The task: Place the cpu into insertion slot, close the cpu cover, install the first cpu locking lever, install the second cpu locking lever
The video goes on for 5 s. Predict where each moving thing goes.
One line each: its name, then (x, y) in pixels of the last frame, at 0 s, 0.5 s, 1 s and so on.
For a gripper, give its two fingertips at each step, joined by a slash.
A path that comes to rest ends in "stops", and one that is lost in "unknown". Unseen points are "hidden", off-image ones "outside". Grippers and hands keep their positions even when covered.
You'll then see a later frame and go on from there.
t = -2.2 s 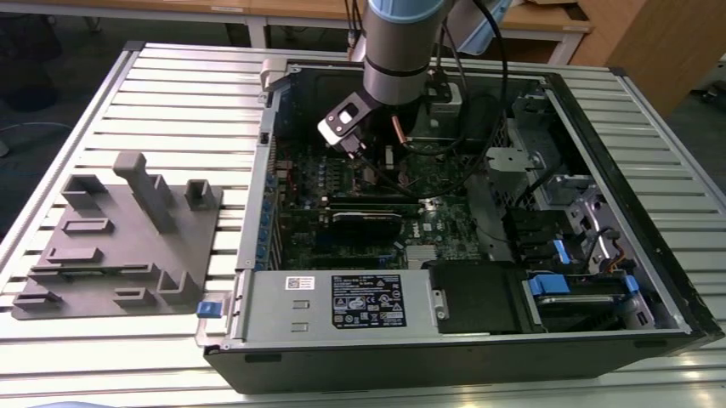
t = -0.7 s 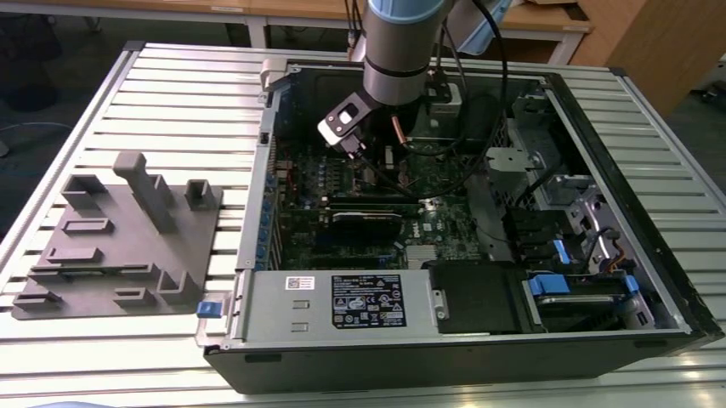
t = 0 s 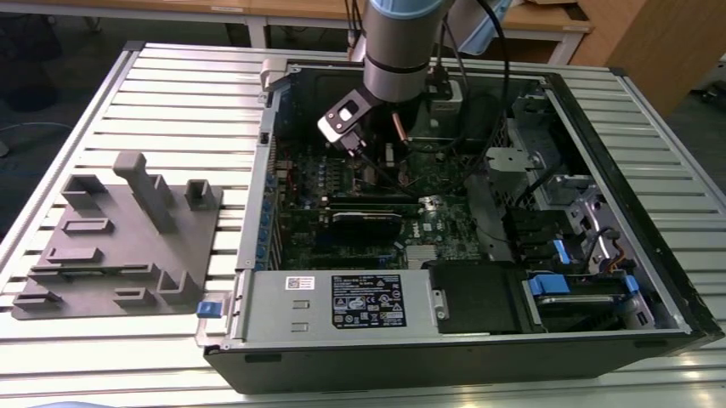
gripper: (381, 189)/(379, 164) (382, 185)/(380, 160) (382, 181)/(380, 156) (383, 180)/(380, 155) (383, 179)/(381, 156) (382, 175)/(381, 161) (382, 169)/(381, 166) stops

